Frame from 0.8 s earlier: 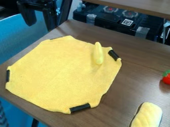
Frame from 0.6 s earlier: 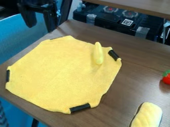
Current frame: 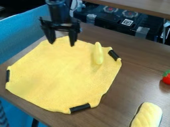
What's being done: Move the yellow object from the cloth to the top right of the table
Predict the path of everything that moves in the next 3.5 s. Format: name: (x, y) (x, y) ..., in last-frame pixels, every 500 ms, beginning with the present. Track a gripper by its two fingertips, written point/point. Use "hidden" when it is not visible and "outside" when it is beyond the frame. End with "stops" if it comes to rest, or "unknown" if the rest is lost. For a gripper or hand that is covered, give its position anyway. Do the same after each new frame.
yellow toy banana: (99, 54) (99, 54) (99, 54) (99, 54) (111, 51) (127, 48) (138, 51) (140, 61)
black robot gripper: (52, 43)/(72, 46) (75, 44)/(94, 41) (82, 50)/(100, 47) (90, 55)/(107, 53) (104, 54)/(120, 52) (121, 51)/(134, 50) (131, 52)/(145, 51) (134, 58)/(151, 58)

